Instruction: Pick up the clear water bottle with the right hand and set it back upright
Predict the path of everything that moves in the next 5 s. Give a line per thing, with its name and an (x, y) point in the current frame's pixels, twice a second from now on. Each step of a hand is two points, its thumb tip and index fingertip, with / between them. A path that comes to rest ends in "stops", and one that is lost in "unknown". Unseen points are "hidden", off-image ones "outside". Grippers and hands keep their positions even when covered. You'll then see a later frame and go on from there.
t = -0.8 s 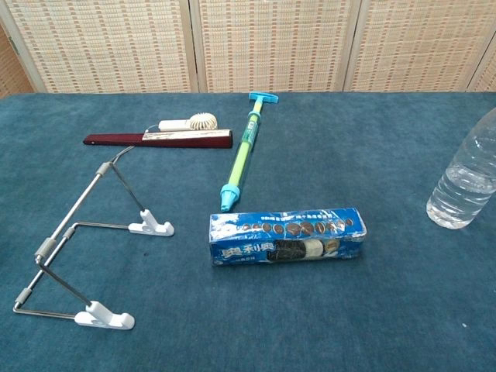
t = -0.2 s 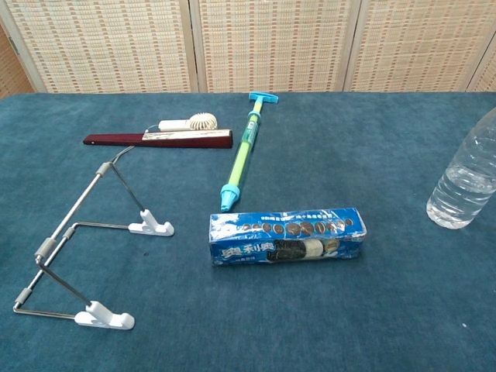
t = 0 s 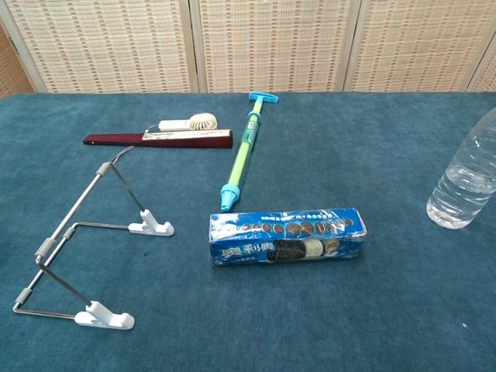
clear water bottle: (474, 170) (474, 170) (473, 166) (471, 165) (472, 165) hidden hidden (467, 150) (484, 136) (494, 134) (489, 146)
right hand: outside outside outside (472, 162)/(464, 123) (462, 161)/(452, 136) (481, 150)/(472, 126) (481, 143)/(469, 121) (482, 129)/(459, 110) (491, 127)/(477, 107) (494, 132)/(486, 114) (494, 135)/(484, 120)

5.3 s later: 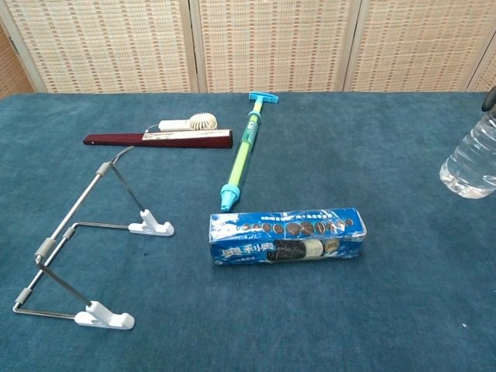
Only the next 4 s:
clear water bottle: (482, 151) (481, 140) (471, 120) (485, 129) (470, 129) (464, 141) (465, 150) (470, 157) (480, 156)
right hand: (494, 126)/(484, 109) (485, 129)/(473, 111) (466, 117)/(449, 102) (473, 129)/(464, 117) (474, 108)/(459, 97) (459, 127)/(451, 116) (454, 141)/(449, 131) (461, 149)/(455, 128) (473, 145)/(469, 87)

